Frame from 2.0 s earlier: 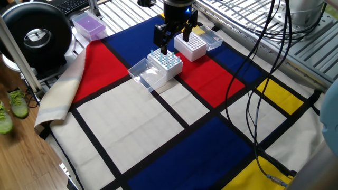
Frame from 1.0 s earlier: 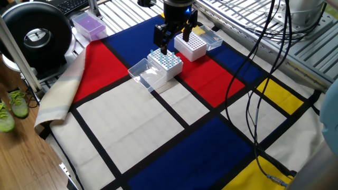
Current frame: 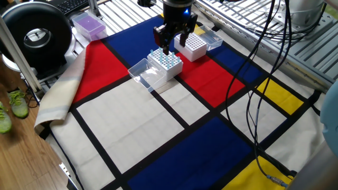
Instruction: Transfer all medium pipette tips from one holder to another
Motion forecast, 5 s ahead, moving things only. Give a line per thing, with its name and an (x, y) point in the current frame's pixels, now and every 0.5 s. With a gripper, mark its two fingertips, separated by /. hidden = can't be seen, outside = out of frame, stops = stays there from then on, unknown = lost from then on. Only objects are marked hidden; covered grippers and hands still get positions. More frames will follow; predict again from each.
gripper: (173, 52)/(174, 52) (172, 53)/(172, 52) (170, 51)/(173, 50) (164, 50)/(172, 47) (165, 47)/(172, 44) (170, 45)/(175, 43) (172, 45)/(176, 44) (174, 45)/(177, 44) (176, 45)/(177, 44) (174, 47)/(176, 46) (178, 47)/(180, 47)

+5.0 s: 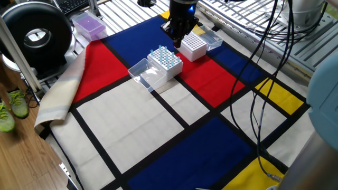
gripper: (176, 47)/(177, 46) (176, 48)/(181, 46) (168, 47)/(174, 45) (162, 46)/(165, 45) (166, 44)/(167, 44) (168, 43)/(170, 43) (170, 42)/(178, 39) (175, 44)/(182, 41) (175, 48)/(182, 45) (174, 51)/(181, 48) (173, 54)/(180, 51)

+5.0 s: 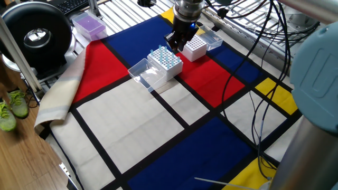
gripper: (174, 53)/(180, 50) (173, 55)/(180, 52) (173, 57)/(180, 54) (174, 57)/(181, 54) (176, 58)/(181, 55) (178, 58)/(181, 56) (180, 59)/(185, 57) (183, 59)/(188, 57) (186, 59)/(190, 57) stops

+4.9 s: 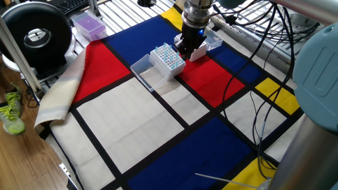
gripper: (187, 59)/(191, 57) (186, 57)/(190, 55) (186, 55)/(190, 53) (182, 55)/(190, 52) (180, 56)/(189, 51) (177, 54)/(185, 50) (175, 54)/(183, 50) (174, 55)/(182, 51) (172, 56)/(180, 52) (173, 58)/(180, 54) (174, 59)/(181, 56)

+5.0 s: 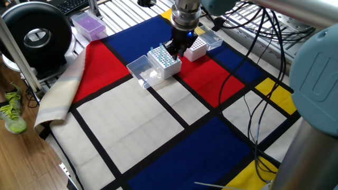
blue pipette tip: (177, 60) (177, 60) hidden hidden (178, 59) (178, 56) (177, 51) (176, 47) (176, 46) (176, 46) (183, 38)
gripper: (174, 59)/(181, 56) (175, 60)/(179, 58) (177, 60)/(178, 59) (178, 60)/(179, 60) (179, 59)/(179, 58) (179, 54)/(179, 54) (177, 48)/(178, 48) (176, 40)/(176, 40) (177, 35)/(177, 35) (185, 30)/(185, 30) (191, 27)/(192, 27)

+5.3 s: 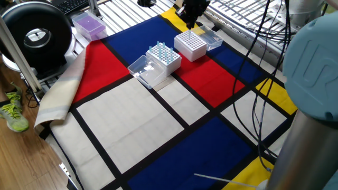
blue pipette tip: (189, 33) (193, 34) (198, 35) (198, 35) (198, 35) (198, 35) (201, 33) (206, 31) stops
gripper: (195, 28)/(196, 28) (200, 31)/(201, 31) (200, 32)/(200, 32) (203, 30)/(203, 30) (207, 28)/(207, 28) (208, 26)/(208, 26) (205, 26)/(205, 26) (203, 26)/(203, 26) (202, 27)/(202, 27) (202, 28)/(203, 28) (203, 30)/(203, 29)

